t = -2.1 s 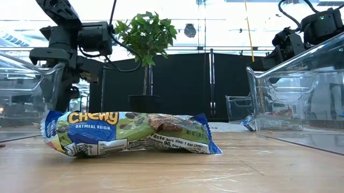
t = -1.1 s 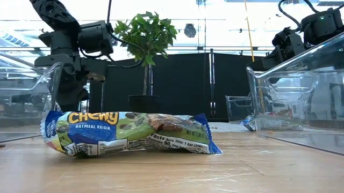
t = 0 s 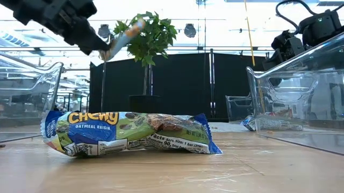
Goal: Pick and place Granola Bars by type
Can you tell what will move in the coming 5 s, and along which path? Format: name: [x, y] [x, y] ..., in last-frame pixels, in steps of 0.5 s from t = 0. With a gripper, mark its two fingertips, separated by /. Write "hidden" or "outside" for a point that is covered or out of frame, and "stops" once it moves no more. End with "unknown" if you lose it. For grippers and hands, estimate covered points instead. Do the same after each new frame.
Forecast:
orange and blue granola bar: [123, 40] [106, 24] [55, 3] hidden hidden [58, 2] hidden hidden hidden hidden hidden
robot's left gripper: [110, 49]/[110, 49] [98, 35]/[98, 35] outside outside outside outside outside outside outside outside [66, 27]/[65, 24]

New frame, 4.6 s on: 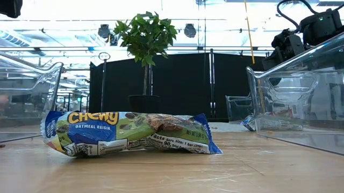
robot's left gripper: outside [75, 24]/[74, 21] [124, 32]/[123, 28] [133, 79]/[135, 75] [128, 116]/[139, 110] [134, 122]/[146, 117] [137, 122]/[143, 120] [143, 116]/[143, 116] [149, 59]/[149, 59] outside outside

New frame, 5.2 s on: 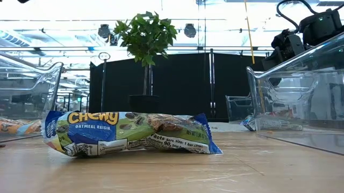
orange and blue granola bar: [16, 127] [16, 127] [16, 127] [16, 127] [16, 127] [15, 128] [13, 130] [11, 132] stops
white and green granola bar: hidden [46, 3] [64, 8] hidden [19, 47] [8, 78] [10, 93] [12, 109] [13, 112] stops
clear plastic bin: [24, 97] [24, 97] [24, 97] [24, 97] [24, 97] [27, 95] [28, 94] stops
robot's left gripper: outside outside outside [25, 5]/[25, 5] outside outside outside [20, 41]/[11, 31] [70, 29]/[65, 25] [73, 33]/[69, 29] [81, 46]/[77, 43]

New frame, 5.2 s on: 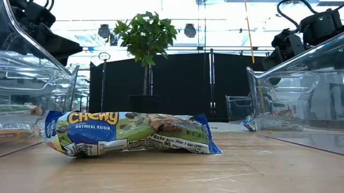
clear plastic bin: [303, 98] [303, 98] [303, 98] [303, 98] [303, 98] [303, 98] [303, 98] [303, 97] [306, 97] [311, 97] [311, 97]
robot's left gripper: [82, 49]/[79, 46] [85, 55]/[82, 52] [87, 58]/[85, 56] stops
robot's right gripper: [251, 70]/[249, 74] [251, 72]/[250, 76] [230, 39]/[230, 42] [196, 67]/[198, 68] [177, 86]/[180, 88] [179, 92]/[182, 94] [182, 95]/[182, 95] [191, 100]/[192, 100] [191, 100]/[191, 100] [182, 93]/[182, 93] [178, 90]/[178, 90]

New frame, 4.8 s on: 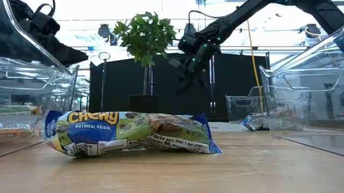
green and blue granola bar: [184, 122] [184, 122] hidden hidden hidden hidden [188, 125] [191, 106] [195, 75] [200, 45] [312, 21]
clear plastic bin: [311, 97] [311, 97] [314, 99] [317, 100] [319, 102] stops
robot's right gripper: [180, 89]/[180, 89] [173, 99]/[173, 99] [186, 106]/[186, 106] [195, 114]/[195, 114] [199, 114]/[199, 114] [196, 106]/[196, 106] [186, 105]/[190, 105] [188, 118]/[192, 117] [187, 115]/[187, 115] [193, 43]/[193, 44] [299, 20]/[299, 21]

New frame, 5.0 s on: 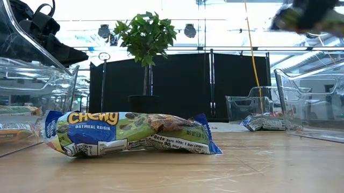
green and blue granola bar: [312, 21] [336, 90] [312, 122] [307, 122] stops
clear plastic bin: [319, 102] [319, 102] [306, 93] [302, 93] stops
robot's right gripper: [299, 20]/[299, 21] outside [325, 42]/[320, 59] [284, 5]/[277, 23] [266, 54]/[265, 59] [272, 90]/[269, 93] [274, 104]/[272, 105] [275, 102]/[273, 105] [274, 102]/[272, 105] [265, 88]/[264, 91] [253, 72]/[252, 75]

